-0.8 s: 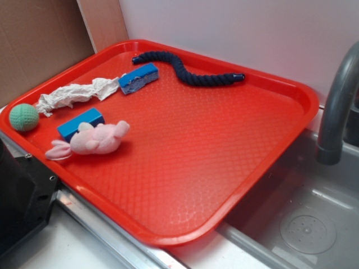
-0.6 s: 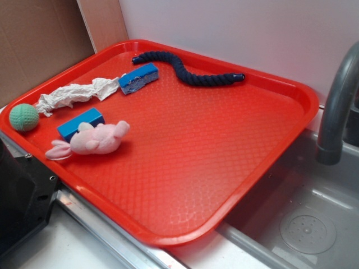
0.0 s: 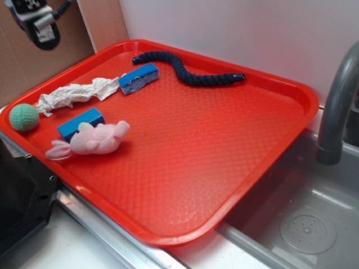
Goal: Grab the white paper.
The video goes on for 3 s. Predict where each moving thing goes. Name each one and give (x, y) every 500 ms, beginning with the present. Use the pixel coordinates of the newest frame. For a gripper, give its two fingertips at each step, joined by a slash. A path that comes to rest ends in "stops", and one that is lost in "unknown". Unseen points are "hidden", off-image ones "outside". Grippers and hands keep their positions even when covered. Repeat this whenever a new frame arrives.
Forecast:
crumpled white paper: (78, 94) (78, 94) (77, 95) (76, 96) (64, 77) (74, 54) (116, 42)
robot's right gripper: (39, 31)/(55, 43) (62, 61)/(83, 71) (61, 80)/(84, 93) (63, 98)/(80, 109) (55, 84)/(62, 89) (48, 29)/(54, 34) (107, 27)/(116, 29)

